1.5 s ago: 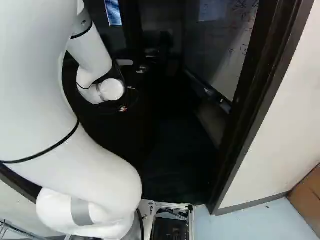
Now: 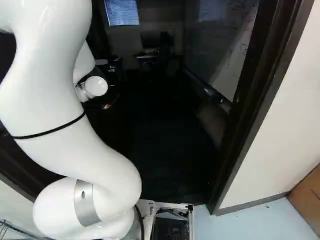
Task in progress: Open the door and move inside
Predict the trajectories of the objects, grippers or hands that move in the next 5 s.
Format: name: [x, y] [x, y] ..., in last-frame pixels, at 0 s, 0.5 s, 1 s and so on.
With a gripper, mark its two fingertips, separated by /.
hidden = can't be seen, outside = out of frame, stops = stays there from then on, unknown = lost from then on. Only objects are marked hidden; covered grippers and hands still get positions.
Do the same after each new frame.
dark wooden door: [70, 96] [64, 96] [58, 96] [52, 96] [49, 96] [46, 97] [44, 97] stops
black robot gripper: [94, 74]/[108, 74] [89, 73]/[102, 73] [83, 73]/[97, 73] [78, 73]/[91, 73] [81, 73]/[94, 73] [83, 73]/[97, 73] [88, 74]/[102, 74] [94, 74]/[109, 74] [99, 75]/[115, 75] [104, 76]/[121, 76] [110, 77]/[128, 77]

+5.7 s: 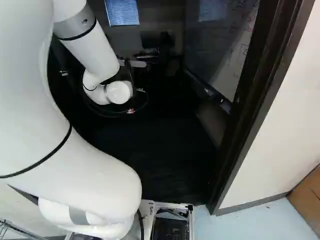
dark wooden door: [43, 97] [43, 97] [43, 97] [43, 97] [41, 101] [36, 110] [31, 123] [27, 137] [24, 153] [21, 169] [19, 184]
black robot gripper: [119, 78]/[138, 78] [126, 79]/[146, 79] [130, 78]/[150, 78] stops

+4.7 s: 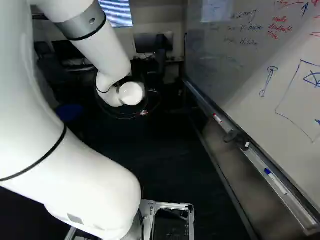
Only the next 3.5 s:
dark wooden door: [20, 175] [18, 190] [15, 205] [13, 217] [11, 220] stops
black robot gripper: [131, 77]/[151, 77] [131, 77]/[151, 77] [131, 77]/[151, 77] [131, 77]/[151, 77] [131, 77]/[151, 77] [130, 80]/[151, 80] [128, 89]/[150, 89] [125, 101]/[148, 101]

